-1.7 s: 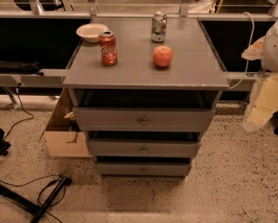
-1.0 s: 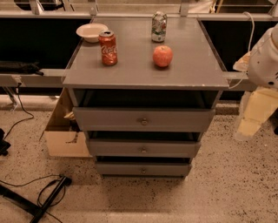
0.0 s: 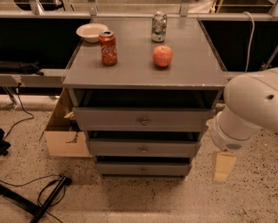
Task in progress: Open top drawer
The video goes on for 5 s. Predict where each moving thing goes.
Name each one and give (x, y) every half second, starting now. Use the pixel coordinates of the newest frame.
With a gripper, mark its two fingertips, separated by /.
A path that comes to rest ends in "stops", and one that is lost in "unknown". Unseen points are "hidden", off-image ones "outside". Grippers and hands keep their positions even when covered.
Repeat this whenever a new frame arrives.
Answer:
grey wooden drawer: (144, 111) (144, 111) (144, 111) (144, 111) (144, 111) (144, 112) (143, 114) (144, 119) (144, 120) (143, 122) (143, 124)
robot gripper: (218, 182)/(207, 124) (206, 169)/(196, 119) (195, 158)/(187, 113) (187, 149)/(181, 107) (184, 145)/(179, 108) (182, 141)/(179, 112) (182, 134)/(180, 119) (186, 137)/(184, 125) (188, 139)/(185, 127) (190, 143)/(187, 131) (191, 146)/(189, 133)

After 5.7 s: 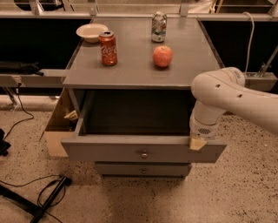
grey wooden drawer: (144, 126) (144, 129) (143, 130) (143, 130) (143, 130) (143, 130) (143, 130) (143, 130) (143, 130) (143, 135) (144, 138)
robot gripper: (193, 149)/(191, 136) (198, 152)/(195, 140) (201, 155)/(198, 142) (197, 152)/(194, 138) (194, 153)/(190, 129) (191, 158)/(187, 118) (192, 165)/(186, 114) (190, 169)/(188, 128) (186, 177)/(188, 144) (187, 176)/(186, 155) (188, 176)/(187, 159)

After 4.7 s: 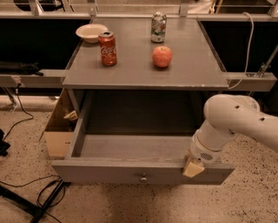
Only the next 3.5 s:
grey wooden drawer: (143, 137) (144, 138) (143, 139) (144, 141) (143, 142) (143, 143) stops
robot gripper: (187, 176)/(186, 159) (188, 177)/(187, 160) (189, 179)/(187, 161) (191, 181)/(189, 164) (193, 184)/(190, 166) (194, 186)/(190, 168) (195, 188)/(191, 171) (195, 188)/(191, 171)

